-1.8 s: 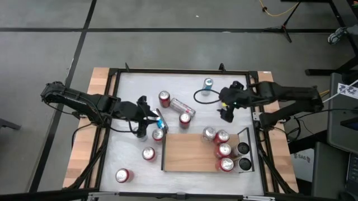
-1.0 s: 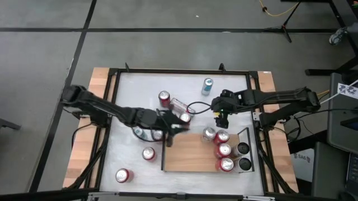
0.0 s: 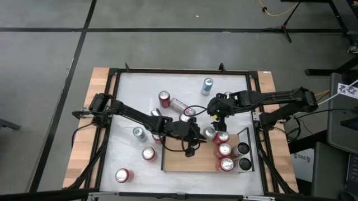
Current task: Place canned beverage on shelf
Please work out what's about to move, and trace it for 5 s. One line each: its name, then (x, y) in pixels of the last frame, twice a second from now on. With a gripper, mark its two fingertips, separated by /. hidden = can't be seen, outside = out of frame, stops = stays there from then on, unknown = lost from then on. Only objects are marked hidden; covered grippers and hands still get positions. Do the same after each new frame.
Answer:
robot's left gripper: (206, 140)/(206, 142) (206, 136)/(206, 138) (205, 133)/(205, 135) (206, 138)/(206, 139) (206, 138)/(206, 140) (205, 134)/(205, 136) (205, 133)/(205, 135) (204, 131)/(204, 133) (188, 118)/(188, 120) (170, 108)/(170, 110) (167, 112)/(167, 114)
robot's right gripper: (211, 122)/(213, 108) (212, 126)/(212, 111) (214, 127)/(213, 113) (213, 125)/(213, 110) (212, 126)/(212, 112) (213, 128)/(213, 113) (215, 128)/(214, 114) (213, 126)/(213, 111) (216, 115)/(216, 99) (224, 97)/(226, 83) (228, 92)/(229, 79)

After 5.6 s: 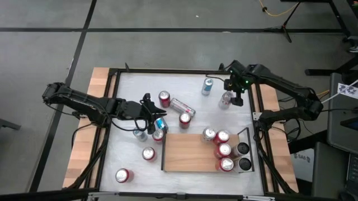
silver soda can: (225, 100) (225, 100) (225, 100) (226, 100) (226, 95) (223, 89) (214, 98) (213, 122) (213, 140) (213, 147) hidden
robot's left gripper: (167, 112)/(167, 114) (167, 112)/(167, 114) (167, 112)/(167, 114) (167, 112)/(167, 114) (167, 112)/(167, 114) (167, 112)/(167, 114) (167, 112)/(167, 114) (168, 112)/(168, 114) (179, 118)/(180, 120) (188, 135)/(188, 137) (188, 136)/(188, 138)
robot's right gripper: (229, 102)/(230, 90) (228, 103)/(228, 91) (228, 102)/(230, 90) (228, 101)/(229, 92) (230, 98)/(231, 90) (227, 86)/(229, 77) (218, 98)/(218, 87) (218, 125)/(216, 113) (218, 146)/(215, 133) (215, 151)/(212, 138) (210, 152)/(209, 139)

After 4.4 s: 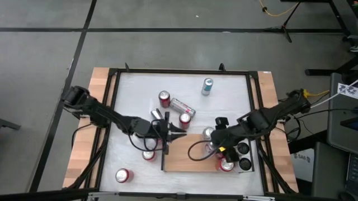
robot's left gripper: (187, 133)/(187, 135) (188, 136)/(188, 138) (188, 137)/(188, 139) (188, 138)/(188, 140) (188, 138)/(188, 140) (188, 138)/(188, 140) (188, 138)/(188, 140) (188, 138)/(188, 140) (188, 138)/(188, 140) (188, 138)/(188, 140) (186, 141)/(186, 143)
robot's right gripper: (216, 151)/(213, 138) (211, 152)/(209, 139) (208, 152)/(206, 140) (207, 153)/(205, 141) (206, 154)/(204, 142) (206, 155)/(204, 143) (206, 157)/(204, 141) (206, 157)/(204, 140) (205, 156)/(202, 139) (192, 159)/(189, 141) (191, 162)/(189, 144)

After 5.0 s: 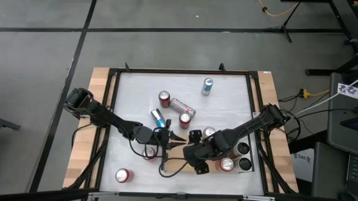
robot's right gripper: (191, 162)/(189, 144) (195, 155)/(193, 137) (199, 153)/(197, 136) (202, 150)/(201, 134) (199, 148)/(199, 131) (199, 151)/(197, 134) (205, 153)/(202, 136) (202, 150)/(199, 133) (197, 144)/(195, 128) (199, 141)/(197, 125) (199, 142)/(197, 125)

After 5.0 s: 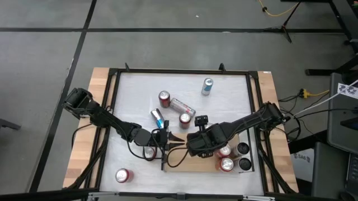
robot's left gripper: (185, 141)/(185, 143) (185, 140)/(185, 142) (185, 138)/(185, 140) (185, 138)/(185, 140) (185, 138)/(185, 140) (185, 137)/(185, 139) (188, 128)/(188, 130) (191, 112)/(192, 118) (188, 98)/(190, 104) (166, 93)/(169, 99) (165, 93)/(167, 100)
robot's right gripper: (199, 142)/(197, 125) (204, 117)/(205, 100) (211, 112)/(214, 97) (208, 119)/(208, 104) (208, 125)/(207, 110) (207, 126)/(206, 111) (204, 123)/(203, 107) (203, 122)/(201, 106) (195, 110)/(197, 95) (186, 108)/(189, 94) (180, 110)/(183, 98)

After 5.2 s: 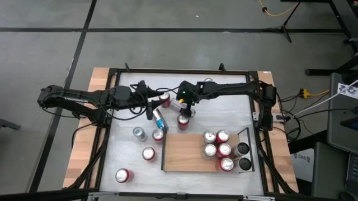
silver can with red lettering: (182, 108) (182, 108) (182, 108) (183, 107) (185, 105) (184, 99) (181, 92) (181, 90) (181, 99) (183, 104) (186, 108)
robot's left gripper: (165, 94)/(167, 100) (165, 94)/(167, 100) (165, 94)/(167, 100) (165, 94)/(167, 100) (165, 94)/(167, 101) (165, 94)/(167, 101) (165, 92)/(167, 99) (164, 88)/(167, 95) (163, 87)/(167, 100) (167, 93)/(170, 109) (171, 95)/(174, 111)
robot's right gripper: (180, 112)/(182, 100) (180, 112)/(183, 99) (177, 108)/(182, 98) (179, 110)/(184, 100) (183, 111)/(188, 101) (183, 106)/(186, 100) (181, 97)/(184, 90) (181, 95)/(182, 87) (181, 105)/(180, 97) (184, 112)/(181, 105) (188, 115)/(185, 108)

